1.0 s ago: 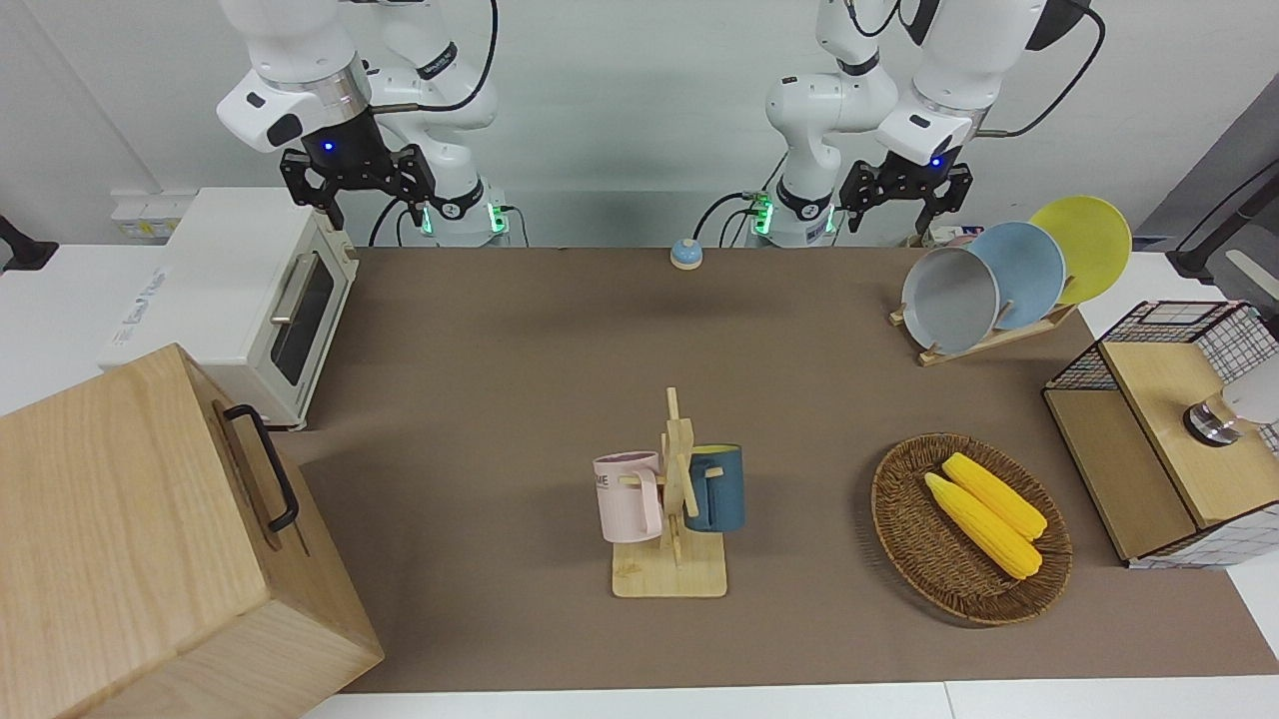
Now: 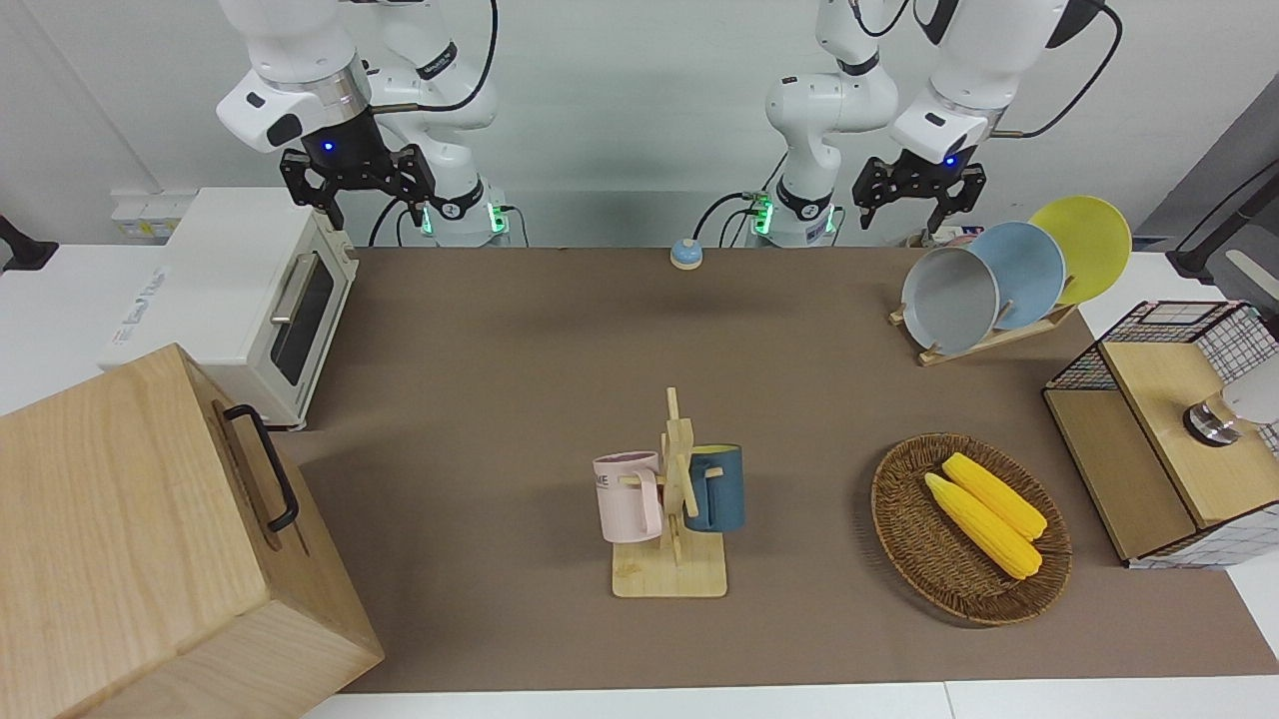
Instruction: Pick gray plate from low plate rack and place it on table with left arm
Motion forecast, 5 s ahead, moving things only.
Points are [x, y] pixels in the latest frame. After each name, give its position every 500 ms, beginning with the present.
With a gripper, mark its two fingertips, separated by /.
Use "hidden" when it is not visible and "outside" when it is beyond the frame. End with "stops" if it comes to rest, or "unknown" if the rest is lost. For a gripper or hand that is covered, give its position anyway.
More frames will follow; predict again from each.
gray plate: [949, 300] [949, 300] [949, 300] [949, 300] [949, 300] [949, 300] [945, 301] [950, 298] [960, 277] [963, 244] [947, 230]
robot's left gripper: [882, 224]/[944, 226] [925, 221]/[986, 219] [970, 214]/[1027, 207] [954, 258]/[1006, 251] [940, 282]/[990, 275] [940, 288]/[987, 281] [962, 288]/[967, 287] [963, 288]/[968, 288] [978, 266]/[984, 266] [980, 226]/[986, 226] [952, 216]/[958, 216]

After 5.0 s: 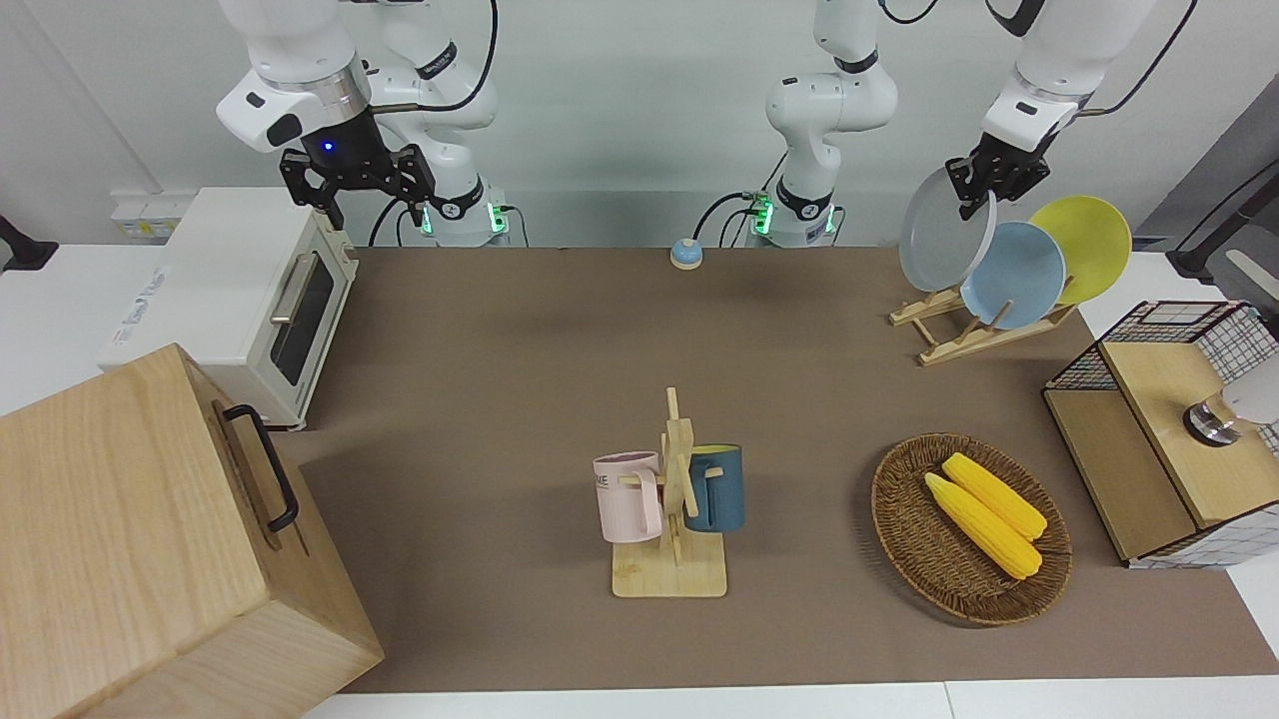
gray plate: [947, 230] [908, 226] [873, 245] [839, 266] [809, 285] [807, 294] [805, 305] [804, 319] [804, 330] [809, 336] [799, 350]
robot's left gripper: [952, 216]/[958, 216] [907, 213]/[912, 213] [879, 224]/[884, 225] [843, 259]/[847, 260] [828, 277]/[832, 278] [825, 289]/[829, 290] [822, 312]/[826, 313] [822, 323]/[826, 324] [815, 322]/[835, 324] [814, 318]/[858, 322] [829, 321]/[876, 325]

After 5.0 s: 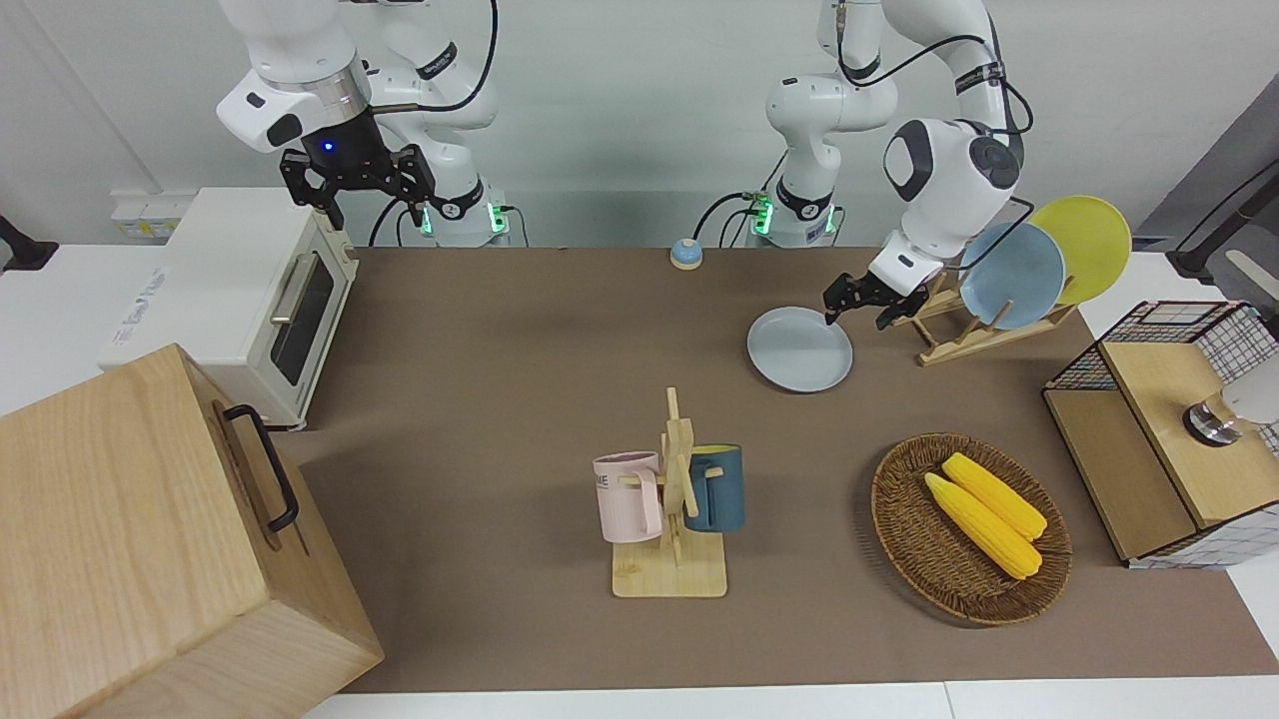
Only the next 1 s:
robot's left gripper: [829, 321]/[876, 325] [866, 288]/[921, 294] [884, 260]/[943, 265]

